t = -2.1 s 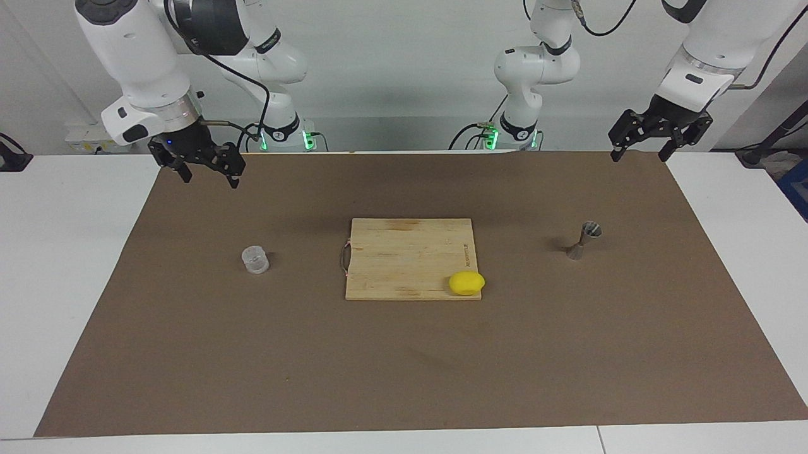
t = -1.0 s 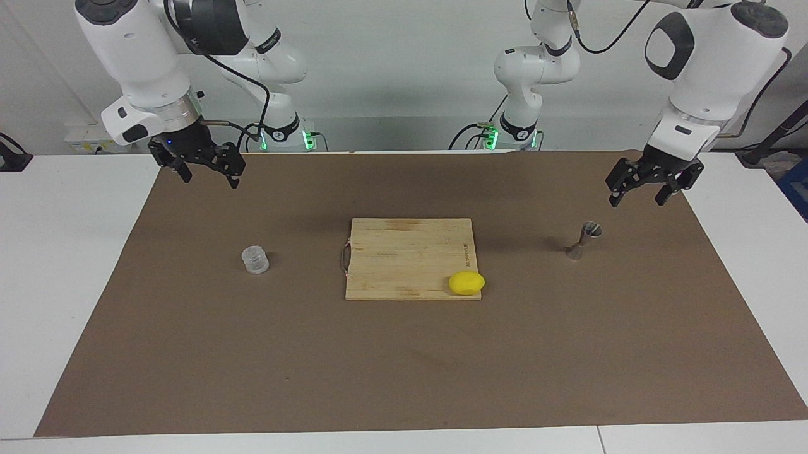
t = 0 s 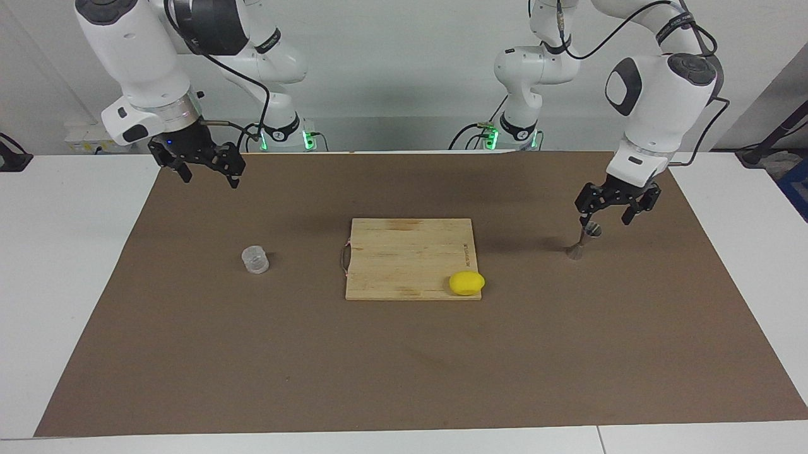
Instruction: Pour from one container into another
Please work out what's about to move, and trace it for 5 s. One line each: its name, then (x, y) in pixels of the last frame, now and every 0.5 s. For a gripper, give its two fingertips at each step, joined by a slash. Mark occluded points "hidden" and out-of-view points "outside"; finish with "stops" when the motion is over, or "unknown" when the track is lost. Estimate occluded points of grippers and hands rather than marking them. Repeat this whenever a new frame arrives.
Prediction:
metal jigger: (583, 241) (583, 241) (583, 241) (583, 241) (583, 241) (583, 241) (583, 241) (583, 241) (582, 240) (580, 243) (567, 241)
robot's left gripper: (586, 223)/(625, 222) (590, 208)/(626, 209) (610, 200)/(639, 219) (619, 198)/(639, 231) (612, 214)/(627, 249) (603, 213)/(614, 245) (592, 211)/(603, 241) (587, 212)/(596, 239) (587, 219)/(593, 235) (587, 222)/(593, 238) (576, 222)/(581, 239)

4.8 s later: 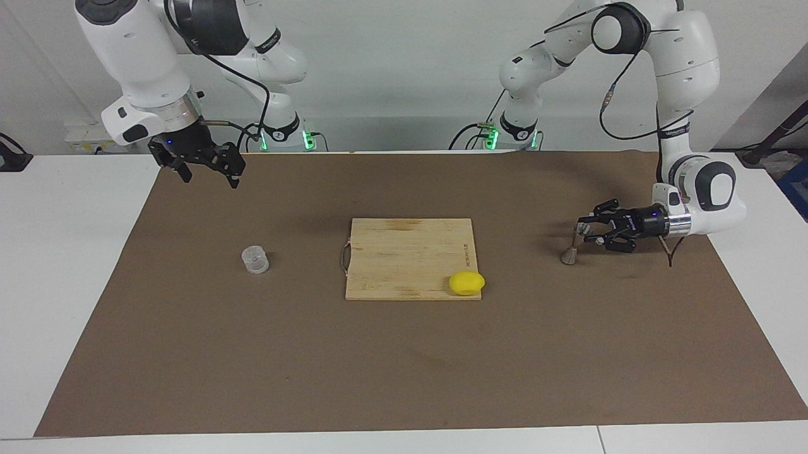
metal jigger: (576, 243) (555, 239) (522, 233) (464, 226) (403, 225) (388, 236) (384, 243) stops
robot's left gripper: (580, 223)/(586, 239) (568, 220)/(572, 238) (535, 207)/(537, 225) (467, 204)/(471, 222) (400, 203)/(408, 219) (376, 216)/(384, 232) (377, 222)/(385, 238) (382, 223)/(394, 246) (404, 228)/(422, 257) (448, 223)/(468, 249) (498, 218)/(515, 242)

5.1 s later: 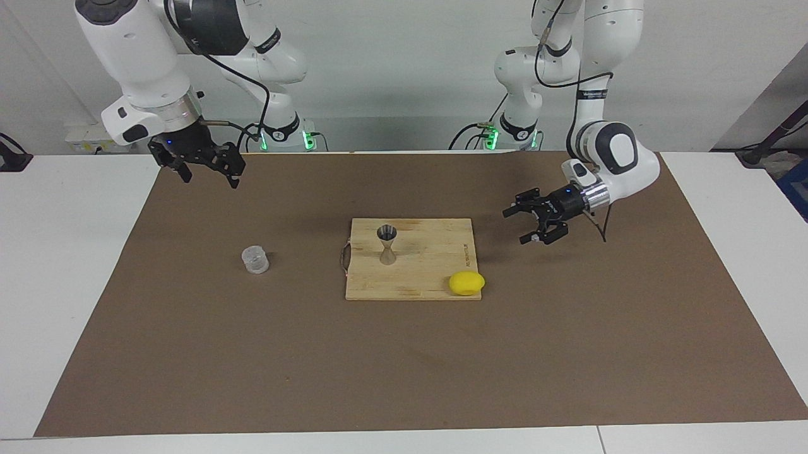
small clear plastic cup: (255, 260) (255, 260) (255, 260) (255, 260) (255, 260) (255, 260) (255, 260) (255, 259) (256, 255) (288, 247) (324, 238)
robot's left gripper: (506, 217)/(522, 241) (585, 204)/(600, 227) (654, 179)/(673, 205) (667, 167)/(697, 198) (637, 165)/(673, 195) (625, 157)/(670, 175) (631, 161)/(674, 163) (630, 160)/(673, 162) (629, 160)/(672, 162) (624, 160)/(667, 162) (619, 160)/(662, 163)
robot's right gripper: (190, 179)/(234, 184) (190, 180)/(233, 185) (196, 192)/(218, 201) (200, 211)/(215, 234) (227, 235)/(224, 267) (241, 241)/(235, 271) (251, 245)/(246, 275) (264, 245)/(260, 273) (266, 252)/(264, 267) (295, 244)/(293, 260) (334, 237)/(333, 254)

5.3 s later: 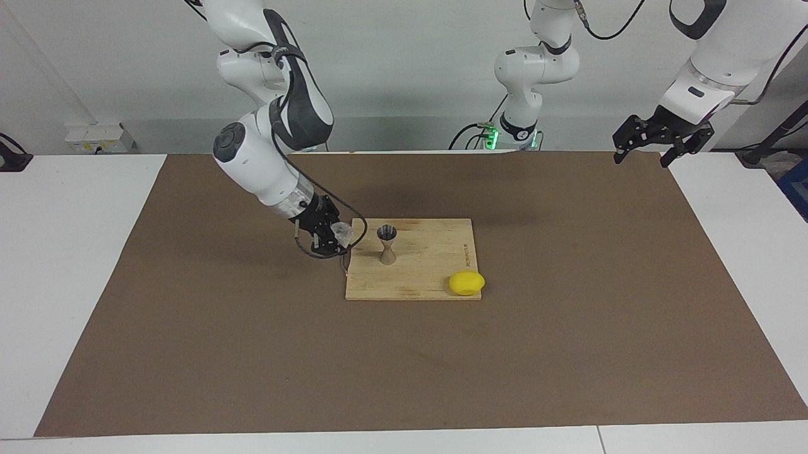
small clear plastic cup: (340, 235) (357, 236) (367, 235) (369, 234) (368, 233) (368, 232) (370, 228) (371, 228) (368, 233) (358, 238) (326, 246)
robot's right gripper: (345, 235)/(345, 252) (359, 238)/(359, 255) (369, 232)/(372, 248) (367, 231)/(372, 246) (367, 231)/(374, 245) (364, 233)/(372, 247) (363, 232)/(373, 245) (365, 231)/(373, 244) (368, 231)/(372, 245) (365, 236)/(366, 252) (335, 246)/(333, 264)

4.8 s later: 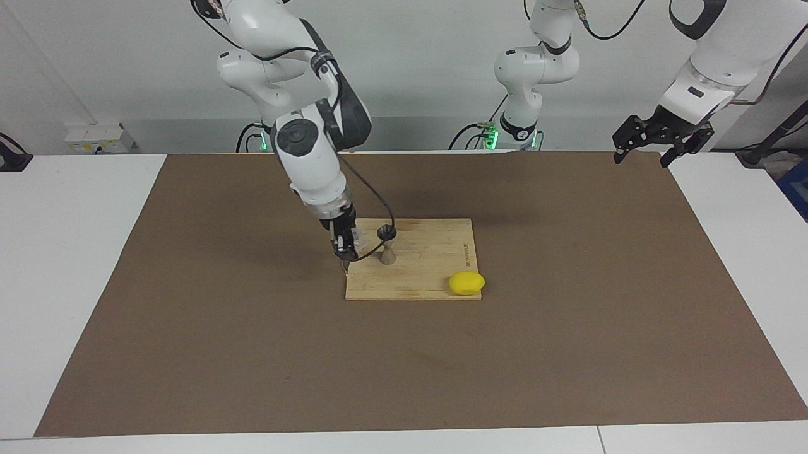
small clear plastic cup: (352, 240) (292, 254) (266, 257) (250, 259) stops
robot's right gripper: (353, 241)/(352, 258) (300, 251)/(297, 269) (272, 252)/(268, 268) (261, 256)/(258, 272) (257, 251)/(254, 274) (252, 241)/(247, 269) (256, 232)/(263, 257) (245, 233)/(275, 244) (216, 197)/(255, 206) (203, 178)/(245, 186) (200, 182)/(245, 185)

